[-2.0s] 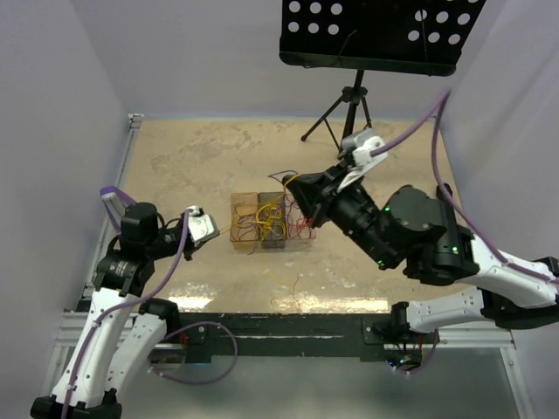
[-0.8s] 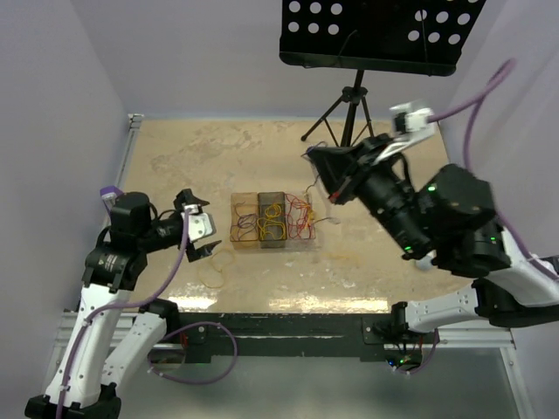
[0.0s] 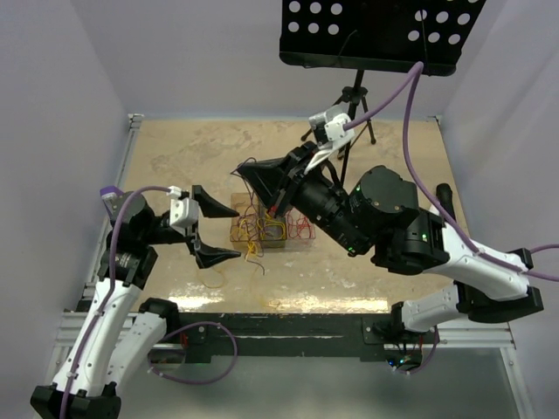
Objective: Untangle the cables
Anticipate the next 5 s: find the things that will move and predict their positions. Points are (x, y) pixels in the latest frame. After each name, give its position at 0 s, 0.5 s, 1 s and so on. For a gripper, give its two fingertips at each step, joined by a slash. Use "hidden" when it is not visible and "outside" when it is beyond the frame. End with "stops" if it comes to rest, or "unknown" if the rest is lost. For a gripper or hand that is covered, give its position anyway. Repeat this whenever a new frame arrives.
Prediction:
purple cable: (250, 209) (245, 218) (245, 223) (240, 223) (239, 220) (237, 218) (256, 206) (344, 172) (306, 162) (259, 154) (239, 167)
knotted yellow cable: (253, 247) (251, 257) (246, 257) (242, 261) (239, 261) (235, 258) (259, 241) (287, 271) (275, 273) (261, 275) (258, 275)
robot's left gripper: (239, 214)/(241, 251) (230, 194)/(235, 231) (233, 210)/(234, 226) (233, 218)/(234, 240) (232, 220)/(233, 236) (233, 222)/(233, 222) (232, 223)/(232, 223) (226, 235)/(226, 235) (224, 241)/(224, 241) (222, 258)/(222, 258) (219, 264)/(219, 264)
robot's right gripper: (240, 164)/(240, 164) (234, 183)/(234, 183) (234, 183)/(234, 183) (229, 184)/(229, 184) (229, 182)/(229, 182) (226, 182)/(226, 182) (256, 162)/(256, 162) (347, 124)/(347, 124) (340, 119)/(340, 119) (259, 138)/(259, 138) (243, 142)/(243, 142)

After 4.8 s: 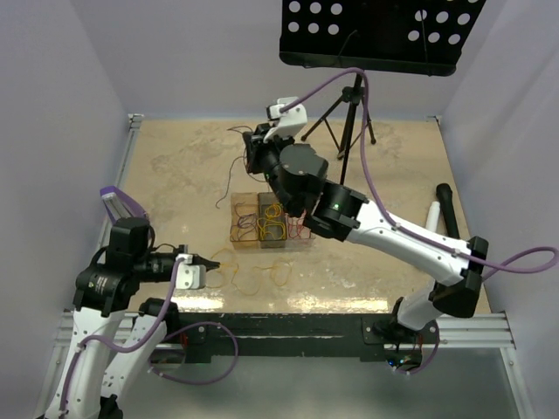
purple cable: (238, 164) (241, 174) (240, 184) (240, 191) (239, 201) (238, 217) (236, 224) stops
knotted yellow cable: (258, 275) (258, 275) (258, 275) (258, 275) (258, 275) (258, 275) (258, 275) (258, 275) (256, 273) (252, 254) (246, 221)
robot's left gripper: (220, 264)/(220, 264) (220, 264)/(220, 264) (220, 264)/(220, 264) (220, 263)/(220, 263) (219, 261)/(219, 261) (219, 261)/(219, 261) (219, 260)/(219, 260) (219, 260)/(219, 260) (219, 248)/(219, 248) (222, 236)/(222, 236) (217, 169)/(217, 169)
robot's right gripper: (246, 132)/(246, 132) (246, 151)/(246, 151) (249, 152)/(249, 152) (251, 158)/(251, 158) (246, 168)/(246, 168) (248, 193)/(248, 193) (244, 208)/(244, 208) (246, 219)/(246, 219) (236, 203)/(249, 201) (242, 200)/(256, 198) (293, 156)/(308, 159)

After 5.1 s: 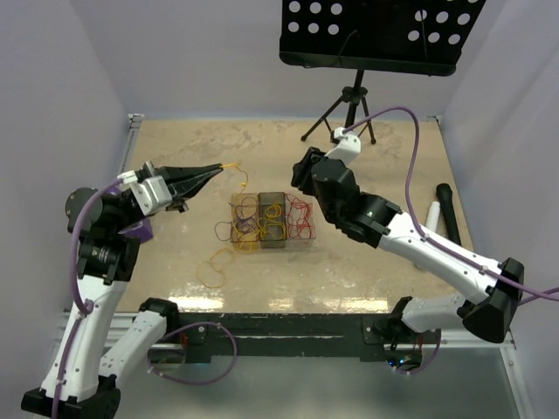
knotted yellow cable: (245, 211) (258, 202) (259, 191) (261, 182) (259, 173) (258, 164) (266, 182) (269, 200) (272, 214) stops
robot's left gripper: (222, 164)/(222, 164) (228, 141)/(228, 141) (235, 131)/(235, 131) (238, 112)/(238, 112) (237, 107)/(237, 107) (235, 97)/(235, 97) (252, 130)/(252, 130) (262, 164)/(262, 164) (266, 200)/(266, 200) (272, 223)/(272, 223) (269, 205)/(279, 230)
robot's right gripper: (295, 166)/(309, 169) (301, 175)/(314, 178) (305, 176)/(319, 180) (306, 177)/(319, 181) (308, 176)/(320, 179) (309, 174)/(321, 178) (311, 174)/(323, 177) (314, 172)/(326, 175) stops

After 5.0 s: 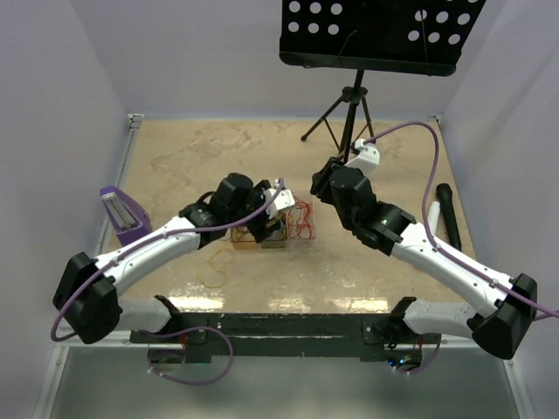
looped yellow cable: (215, 268) (215, 268) hidden hidden hidden hidden (268, 220) (278, 208) (276, 208) hidden (272, 223)
robot's left gripper: (269, 205)/(279, 230) (175, 146)/(202, 166) (160, 164)/(186, 178) (160, 169)/(185, 183) (161, 173)/(186, 188) (161, 173)/(186, 188) (165, 175)/(189, 189) (167, 177)/(190, 191) (167, 178)/(190, 192) (167, 179)/(191, 192) (170, 188)/(194, 199)
robot's right gripper: (315, 175)/(328, 179) (253, 220)/(272, 217) (198, 276)/(223, 264) (201, 263)/(222, 259) (214, 263)/(214, 263) (221, 254)/(221, 254) (265, 191)/(265, 191) (270, 206)/(270, 206) (269, 209)/(269, 209) (268, 215)/(274, 213) (250, 198)/(280, 194)

